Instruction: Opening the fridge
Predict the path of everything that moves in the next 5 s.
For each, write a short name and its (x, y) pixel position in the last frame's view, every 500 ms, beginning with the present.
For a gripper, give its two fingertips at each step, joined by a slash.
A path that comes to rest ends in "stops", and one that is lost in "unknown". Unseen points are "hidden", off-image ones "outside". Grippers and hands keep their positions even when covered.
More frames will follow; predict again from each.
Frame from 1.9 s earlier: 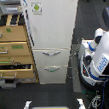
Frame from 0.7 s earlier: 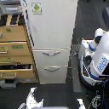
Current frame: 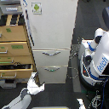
robot's right gripper: (37, 74)/(43, 82) (37, 68)/(43, 75) (36, 56)/(43, 61) (35, 42)/(42, 45) (32, 37)/(40, 39) (26, 34)/(34, 36) (25, 32)/(33, 34) (24, 31)/(32, 32) (24, 30)/(31, 31) (27, 32)/(32, 32) (28, 32)/(30, 33)

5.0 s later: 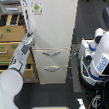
white fridge door: (50, 22) (50, 23) (49, 25) (48, 27) (49, 31) (52, 35) (57, 38) (64, 41) (75, 43) (88, 42) (90, 38)
robot's right gripper: (28, 32)/(30, 33) (28, 33)/(30, 33) (27, 38)/(29, 38) (22, 45)/(23, 46) (11, 62)/(11, 62) (1, 95)/(1, 96) (27, 74)/(28, 78) (42, 61)/(45, 65) (55, 54)/(60, 61) (73, 50)/(78, 58) (95, 52)/(100, 64)

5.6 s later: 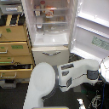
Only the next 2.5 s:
robot's right gripper: outside outside outside outside (76, 53)/(84, 63) (43, 55)/(49, 62)

